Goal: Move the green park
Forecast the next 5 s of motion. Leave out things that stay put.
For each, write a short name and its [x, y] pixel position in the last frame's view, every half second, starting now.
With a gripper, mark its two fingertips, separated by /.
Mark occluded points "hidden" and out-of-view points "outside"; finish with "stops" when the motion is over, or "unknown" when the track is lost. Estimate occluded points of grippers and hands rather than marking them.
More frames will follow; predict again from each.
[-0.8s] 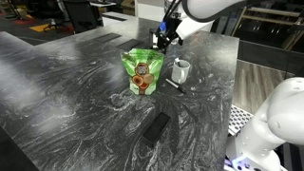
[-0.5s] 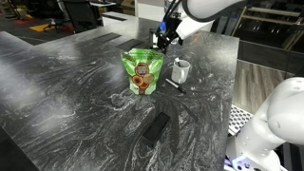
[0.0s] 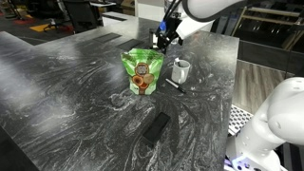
green snack pouch: [142, 71] [142, 71] [142, 71] [142, 71] [142, 71] [142, 71] [143, 69] [144, 61] [150, 29] [166, 26] [181, 33]
black robot gripper: [155, 55]/[165, 53] [166, 42]/[180, 35] [164, 48]/[171, 39] [161, 54]/[161, 45] [158, 62]/[152, 50] [155, 69]/[150, 56] [153, 65]/[152, 61] [154, 56]/[154, 53] [159, 25]/[159, 22] [172, 20]/[172, 18] [187, 28]/[187, 26]

